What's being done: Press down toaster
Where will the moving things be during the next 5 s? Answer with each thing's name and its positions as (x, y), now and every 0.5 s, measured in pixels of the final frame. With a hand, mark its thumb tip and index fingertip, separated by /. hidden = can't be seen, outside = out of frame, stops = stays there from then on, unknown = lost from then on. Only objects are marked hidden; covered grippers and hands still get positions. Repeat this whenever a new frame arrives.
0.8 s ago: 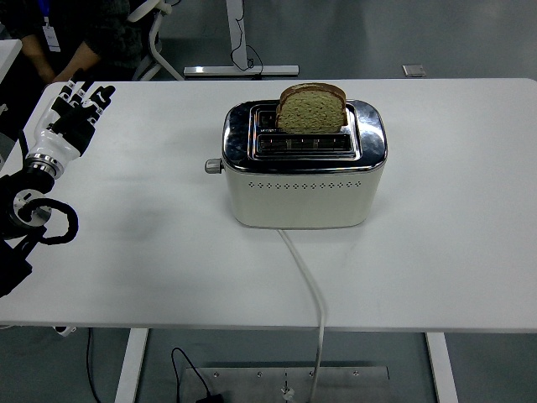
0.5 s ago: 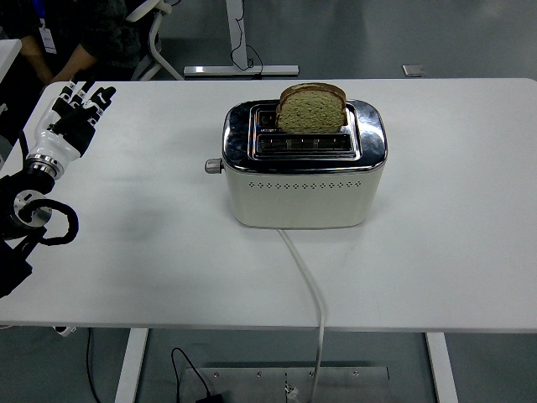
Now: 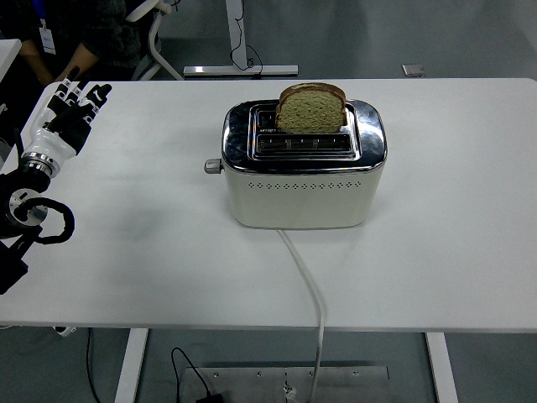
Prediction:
black and white robot hand: (109, 86)/(77, 68) (86, 85)/(56, 61) (102, 99)/(72, 58) (117, 121)/(92, 62) (132, 169)/(130, 96) (153, 211)/(176, 133) (160, 222)/(190, 147) (171, 229)/(203, 156) (179, 237)/(211, 165) (180, 242)/(213, 171) (179, 249)/(210, 179)

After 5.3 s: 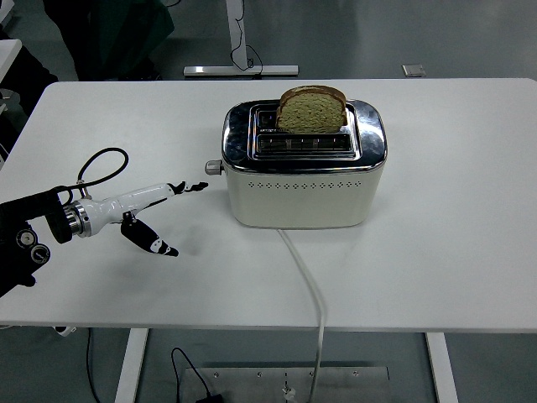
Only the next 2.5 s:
black and white robot hand: (178, 254)/(207, 185) (164, 200)/(175, 129) (128, 103)/(113, 29) (126, 86)/(97, 37) (106, 83)/(74, 58) (118, 91)/(88, 75)

